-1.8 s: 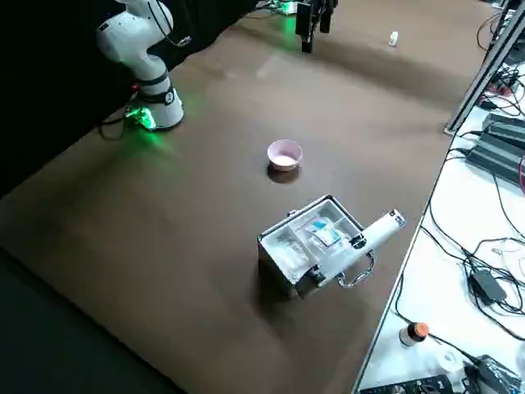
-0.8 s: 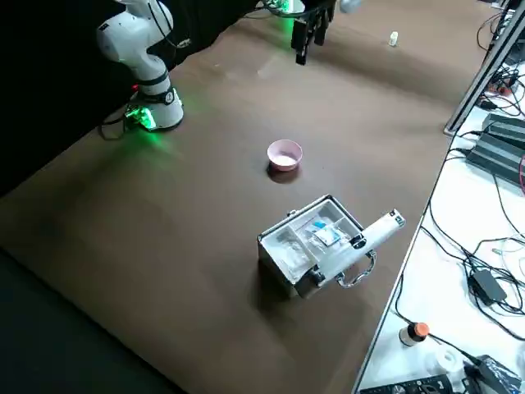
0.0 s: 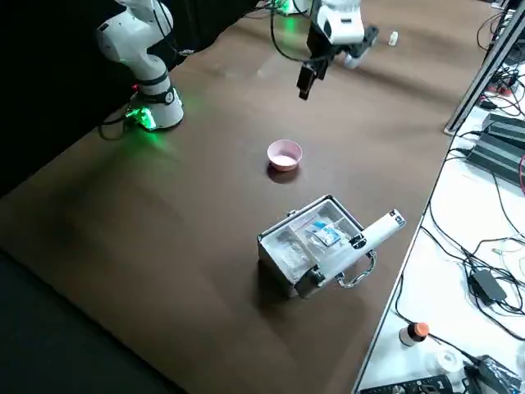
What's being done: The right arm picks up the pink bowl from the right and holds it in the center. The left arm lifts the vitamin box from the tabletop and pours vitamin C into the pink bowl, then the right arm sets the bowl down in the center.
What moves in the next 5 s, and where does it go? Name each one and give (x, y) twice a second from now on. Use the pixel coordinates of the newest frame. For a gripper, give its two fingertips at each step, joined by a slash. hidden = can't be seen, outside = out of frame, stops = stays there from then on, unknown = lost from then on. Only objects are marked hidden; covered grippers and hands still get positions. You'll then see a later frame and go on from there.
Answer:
pink bowl: (285, 155) (285, 155) (285, 155) (285, 155) (284, 155) (286, 153) (293, 144) (300, 136) (313, 110) (329, 76) (336, 62)
robot's left gripper: outside outside outside (401, 4)/(416, 13) (396, 17)/(412, 24) (392, 26)/(408, 32) (389, 33)/(405, 38) (389, 34)/(404, 39) (391, 36)/(401, 40) stops
robot's right gripper: (303, 93)/(319, 75) (299, 142)/(314, 124) (286, 168)/(300, 151) (275, 168)/(285, 155) (268, 168)/(275, 161) (267, 166)/(273, 159) (269, 161)/(269, 160) (275, 158)/(275, 157) (306, 115)/(306, 114) (321, 71)/(322, 71) (322, 68)/(323, 68)

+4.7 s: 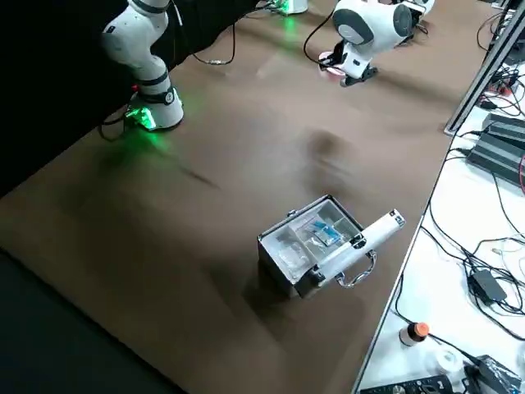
pink bowl: (335, 65) (337, 60) (340, 55) (346, 50) (357, 45) (359, 42) (361, 40) stops
small white vitamin bottle: hidden hidden hidden (407, 27) (402, 27) (399, 30) (395, 33) (393, 33) (392, 31) stops
robot's left gripper: (392, 37)/(398, 39) (395, 34)/(401, 37) (405, 31)/(412, 32) (406, 29)/(414, 31) (400, 28)/(408, 30) (397, 31)/(404, 32) (394, 34)/(401, 36) (393, 36)/(399, 37) (389, 29)/(394, 31) stops
robot's right gripper: (322, 67)/(322, 67) (323, 67)/(324, 67) (328, 59)/(328, 58) (330, 51)/(331, 51) (347, 43)/(348, 42) (350, 44)/(350, 44) (351, 42)/(351, 42) (348, 37)/(349, 37) stops

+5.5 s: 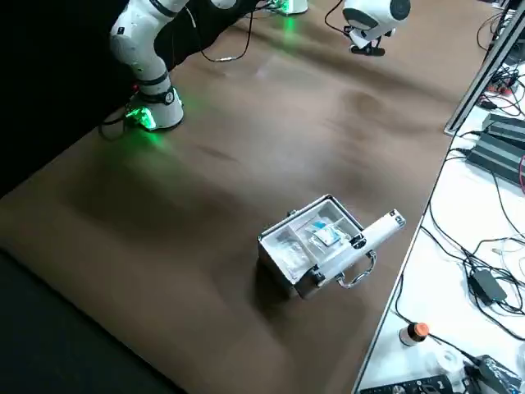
robot's left gripper: (388, 30)/(391, 31) (385, 34)/(387, 35) (384, 35)/(385, 37) (386, 36)/(386, 38) (389, 33)/(388, 35) (386, 31)/(385, 33) (385, 33)/(383, 35) (386, 33)/(383, 35) stops

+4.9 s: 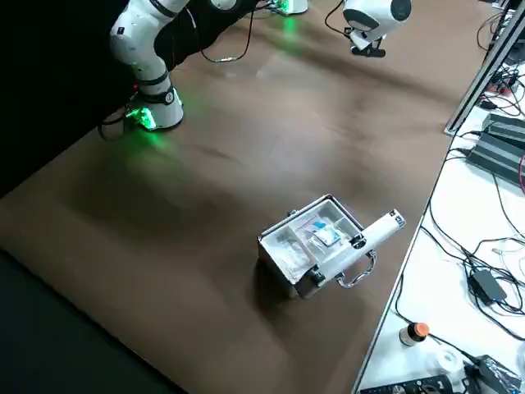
pink bowl: (364, 40) (364, 40) (364, 40) (364, 40) (364, 40) (364, 40) (364, 42) (365, 45) (365, 48) (364, 53) (360, 67)
small white vitamin bottle: (382, 34) (382, 34) (382, 34) (383, 34) (385, 33) (385, 31) (392, 25) (407, 14) (415, 8) hidden hidden
robot's left gripper: (384, 35)/(381, 36) (382, 36)/(378, 38) (386, 34)/(382, 35) (383, 36)/(379, 38) (388, 36)/(386, 37) (380, 36)/(383, 36) (385, 24)/(390, 25) (402, 11)/(410, 13) (416, 6)/(424, 9) (419, 6)/(426, 8) (408, 22)/(415, 23)
robot's right gripper: (352, 39)/(352, 39) (352, 39)/(352, 39) (352, 39)/(352, 39) (352, 39)/(352, 39) (352, 39)/(352, 39) (352, 39)/(352, 39) (352, 40)/(352, 40) (352, 41)/(352, 41) (348, 47)/(348, 47) (351, 54)/(351, 54) (355, 69)/(356, 69)

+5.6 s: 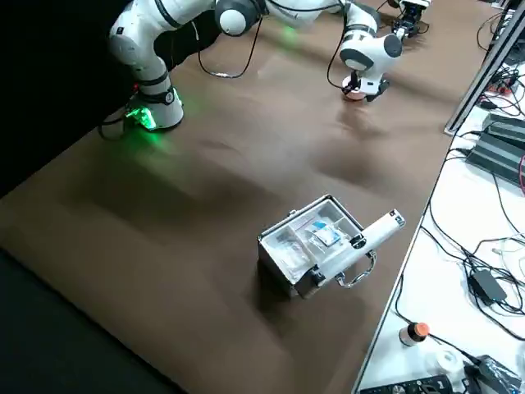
robot's left gripper: (399, 33)/(406, 34) (395, 38)/(401, 40) (393, 39)/(402, 42) (392, 37)/(409, 41) (406, 22)/(424, 25) (407, 14)/(424, 16) (406, 14)/(420, 18) (411, 5)/(427, 9) outside outside outside
robot's right gripper: (347, 91)/(347, 91) (344, 92)/(348, 90) (347, 85)/(356, 78) (353, 74)/(365, 65) (351, 80)/(364, 72) (340, 73)/(357, 59) (322, 76)/(341, 57) (314, 49)/(332, 32) (307, 48)/(322, 31) (297, 41)/(313, 24) (302, 35)/(317, 19)

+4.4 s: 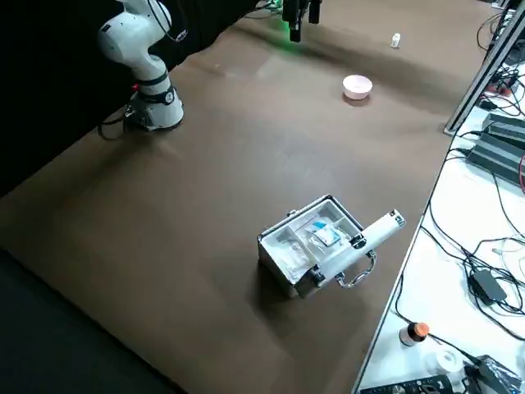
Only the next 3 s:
robot's right gripper: (297, 41)/(313, 24) (301, 36)/(317, 19) (297, 39)/(313, 22) (290, 50)/(308, 31) stops

